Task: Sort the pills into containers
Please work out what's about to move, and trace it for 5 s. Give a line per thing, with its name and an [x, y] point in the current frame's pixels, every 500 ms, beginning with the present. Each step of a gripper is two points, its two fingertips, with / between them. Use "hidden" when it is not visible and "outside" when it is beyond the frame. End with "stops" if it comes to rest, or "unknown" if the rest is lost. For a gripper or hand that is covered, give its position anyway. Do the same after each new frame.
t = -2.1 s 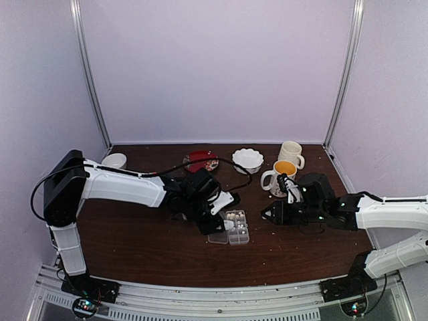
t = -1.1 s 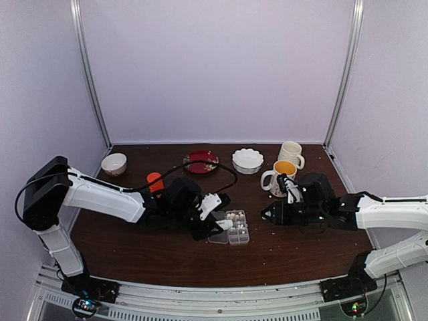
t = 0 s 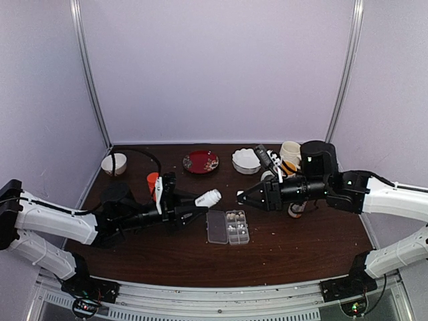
white pill bottle: [208, 199] [184, 176] [196, 186] [208, 195] [218, 206] [221, 213] [218, 214] [218, 217] [221, 209] [227, 209] [230, 210]
white bottle cap: [240, 197] [239, 194] [235, 195] [230, 196] [230, 201] [232, 209] [229, 213] [229, 218] [232, 207] [238, 207] [242, 208]
robot's left gripper: [204, 199]/[207, 208] [182, 175]/[183, 187] [205, 191]/[205, 201] [212, 197]/[212, 207] [216, 205]/[216, 214] [222, 214]/[219, 221] [216, 207]/[216, 218] [215, 212]/[215, 224] [217, 202]/[218, 214] [222, 207]/[223, 219] [226, 208]/[226, 220]
robot's right gripper: [239, 198]/[241, 196] [238, 197]/[240, 194] [232, 195]/[233, 190] [226, 199]/[229, 194] [226, 203]/[228, 198] [231, 216]/[230, 207] [224, 211]/[227, 206] [226, 216]/[229, 221] [244, 199]/[254, 204] [259, 227]/[256, 185] [247, 226]/[242, 197]

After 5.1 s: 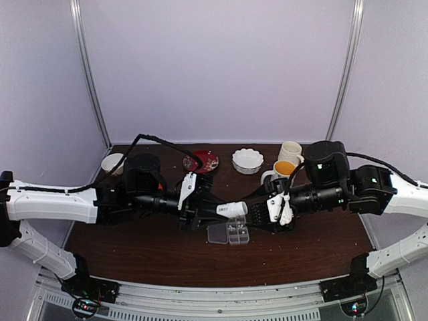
white pill bottle: [231, 210] [231, 212] [229, 213] [233, 218] [237, 218] [236, 215] [228, 211] [228, 207] [229, 203] [232, 202] [236, 202]
white bottle cap: [243, 208] [243, 211] [241, 212] [245, 217] [248, 215] [247, 212] [240, 210] [240, 206] [241, 202] [244, 201] [248, 201]
robot's left gripper: [227, 207]/[227, 218] [227, 209]/[227, 221] [226, 212]/[225, 223] [231, 217]/[230, 228] [234, 220]/[233, 228] [234, 217]/[233, 224] [225, 209]/[224, 220] [220, 197]/[219, 210] [224, 194]/[224, 208] [227, 196]/[226, 210] [228, 198]/[228, 211]
robot's right gripper: [246, 225]/[241, 202] [245, 218]/[242, 203] [242, 220]/[240, 207] [247, 225]/[245, 213] [250, 222]/[246, 211] [247, 220]/[245, 208] [236, 218]/[240, 211] [231, 206]/[236, 204] [225, 201]/[235, 201] [233, 195]/[242, 192] [234, 204]/[238, 202]

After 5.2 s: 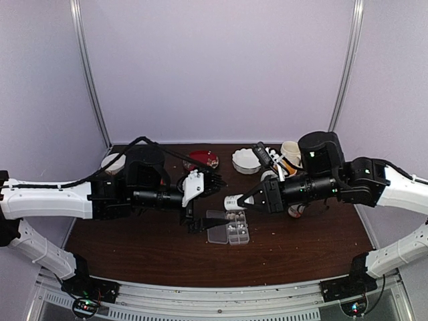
white pill bottle: [238, 202] [267, 210] [272, 212] [276, 214] stops
white bottle cap: [250, 201] [272, 206] [275, 207] stops
white pill bottle: hidden [187, 212] [187, 212] [187, 212] [187, 212] [187, 212] [187, 212] [187, 212] [187, 211] [193, 200] [212, 164]
robot's left gripper: [225, 185]/[228, 222] [183, 185]/[202, 208] [156, 185]/[181, 199] [159, 191]/[183, 206] [158, 192]/[182, 201] [165, 196]/[188, 206] [175, 199]/[191, 205] [178, 203]/[190, 207] [180, 207]/[189, 211] [186, 200]/[193, 203] [205, 158]/[208, 159]
robot's right gripper: [240, 201]/[244, 199] [271, 214]/[276, 211] [279, 210]/[284, 206] [268, 212]/[286, 198] [269, 156]/[292, 143] [268, 187]/[288, 177] [268, 190]/[287, 181] [266, 192]/[285, 182] [263, 195]/[283, 185] [256, 197]/[274, 187] [245, 185]/[254, 173]

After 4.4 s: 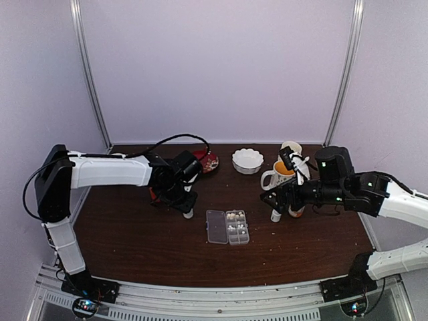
white pill bottle: [188, 210] [207, 174] [219, 152] [222, 154] [222, 154] [218, 160] [225, 162] [234, 162] [220, 178] [213, 185] [214, 182]
robot's left gripper: [183, 205]/[190, 208] [202, 168]/[207, 169] [209, 149]/[210, 148] [211, 151]/[212, 151] [210, 151]/[211, 151] [205, 167]/[206, 166] [190, 137]/[190, 138] [184, 133]/[172, 183] [207, 159]/[195, 192] [207, 170]/[200, 189] [207, 171]/[201, 186]
robot's right gripper: [261, 197]/[280, 187] [244, 192]/[255, 179] [239, 171]/[244, 158] [225, 163]/[229, 156] [223, 164]/[226, 157] [218, 172]/[225, 159] [235, 166]/[243, 154] [242, 173]/[243, 165] [227, 185]/[227, 177] [220, 192]/[221, 184] [220, 191]/[221, 181]

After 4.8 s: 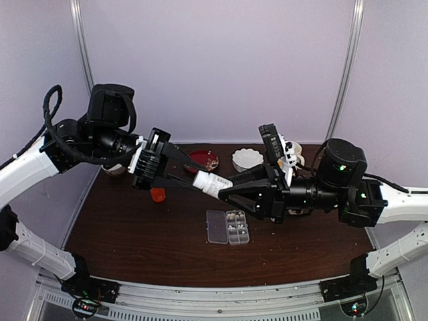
white pill bottle: [213, 185] [215, 177] [214, 183] [214, 194] [212, 199] [210, 201] [210, 203] stops
robot's left gripper: [206, 173]/[200, 188] [207, 169]/[200, 184] [214, 165]/[210, 179] [211, 178]/[195, 220] [208, 176]/[193, 217] [211, 186]/[200, 211] [207, 196]/[201, 207] stops
robot's right gripper: [220, 192]/[221, 184] [217, 190]/[219, 177] [219, 186]/[222, 171] [220, 205]/[220, 192] [219, 209]/[219, 197] [215, 212]/[215, 201] [216, 213]/[216, 203] [223, 220]/[222, 194] [235, 218]/[234, 191] [222, 207]/[222, 190] [213, 208]/[212, 198]

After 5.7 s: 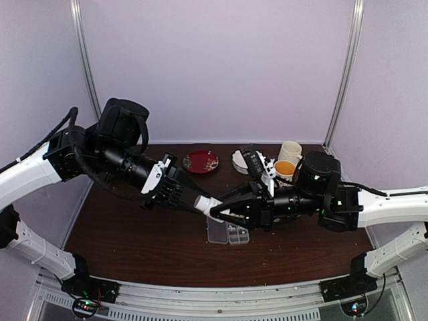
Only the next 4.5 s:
white pill bottle: [212, 208] [214, 203] [214, 203] [213, 204] [213, 204] [215, 198] [218, 188] [219, 194] [216, 210] [213, 219]
robot's left gripper: [209, 197]/[202, 210] [210, 195]/[204, 208] [210, 194]/[204, 207] [210, 194]/[203, 208] [209, 194]/[203, 208] [211, 190]/[207, 203] [212, 180]/[214, 186] [197, 164]/[213, 160] [184, 150]/[178, 200] [203, 188]/[186, 230]
robot's right gripper: [212, 212]/[211, 205] [212, 219]/[210, 207] [212, 221]/[210, 207] [212, 217]/[211, 210] [211, 218]/[211, 209] [213, 215]/[213, 203] [215, 203]/[219, 191] [219, 203]/[224, 190] [215, 227]/[216, 215] [212, 232]/[213, 220]

